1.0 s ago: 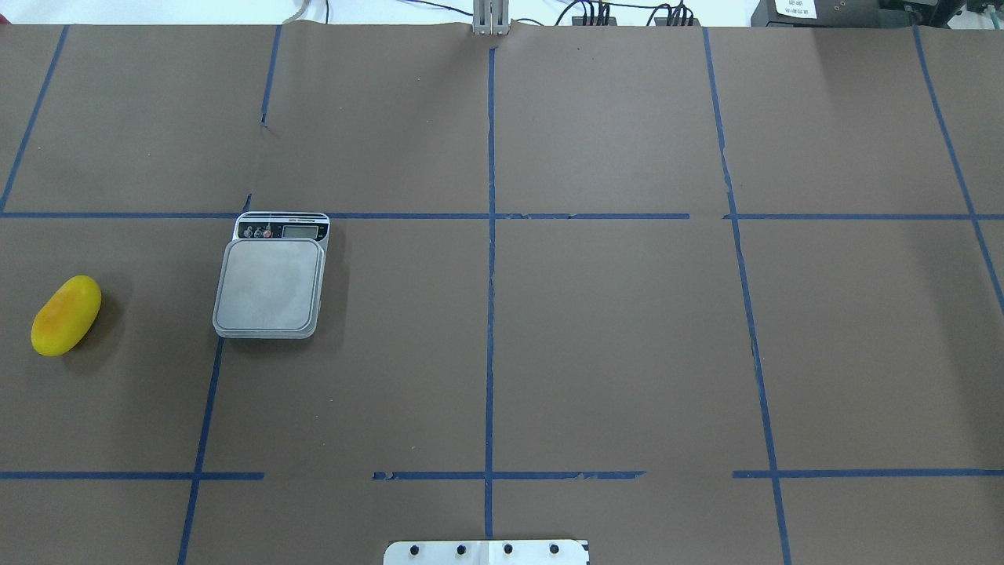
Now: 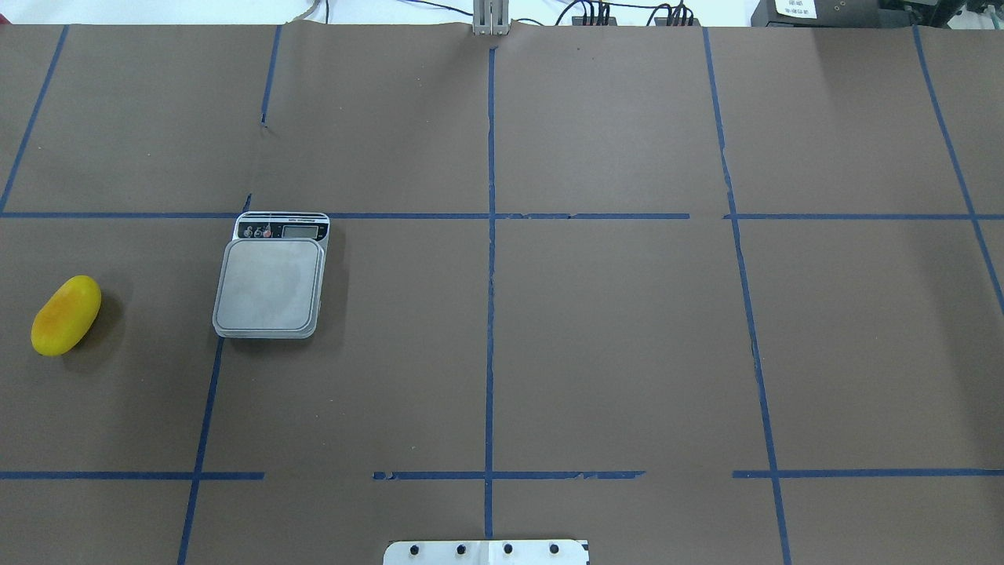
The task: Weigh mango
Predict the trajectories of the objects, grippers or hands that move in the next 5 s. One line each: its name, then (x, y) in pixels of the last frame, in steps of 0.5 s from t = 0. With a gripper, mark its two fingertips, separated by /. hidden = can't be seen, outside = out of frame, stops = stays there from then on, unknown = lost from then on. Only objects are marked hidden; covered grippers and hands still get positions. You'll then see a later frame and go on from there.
yellow mango: (66, 315) (66, 315) (66, 315) (66, 315) (66, 315) (66, 315) (66, 310) (136, 287) (206, 264) (255, 250) (256, 257)
robot's left gripper: outside outside outside (15, 266)/(64, 286) (39, 295)/(89, 313) (39, 304)/(90, 321) (55, 307)/(90, 319) (127, 259)/(165, 264) (232, 237)/(273, 232) (236, 254)/(277, 248) (238, 261)/(278, 256)

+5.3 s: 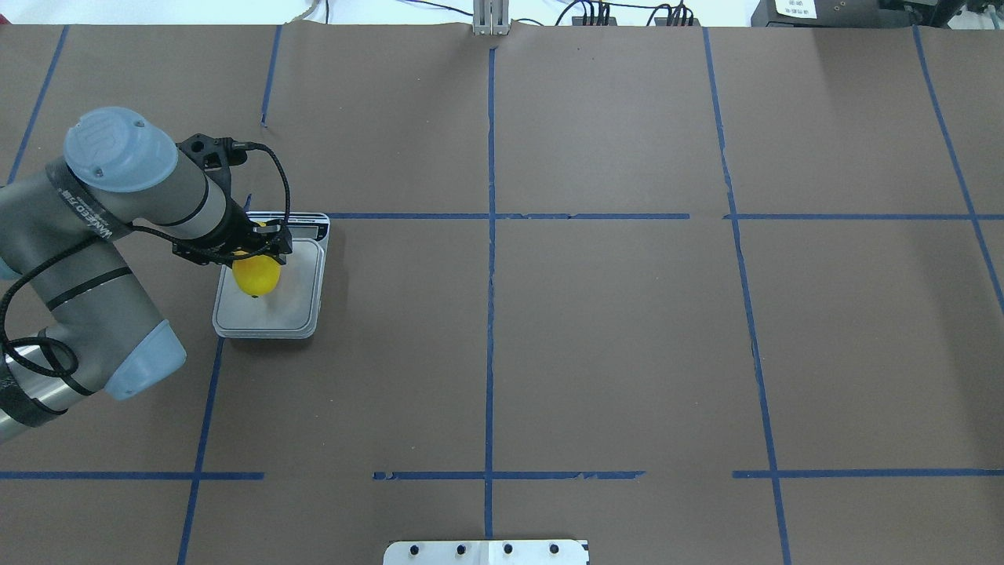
robot's left gripper: (240, 264)/(281, 260) (236, 267)/(282, 261) (220, 259)/(280, 251) (114, 191)/(177, 188) outside outside outside outside outside outside outside

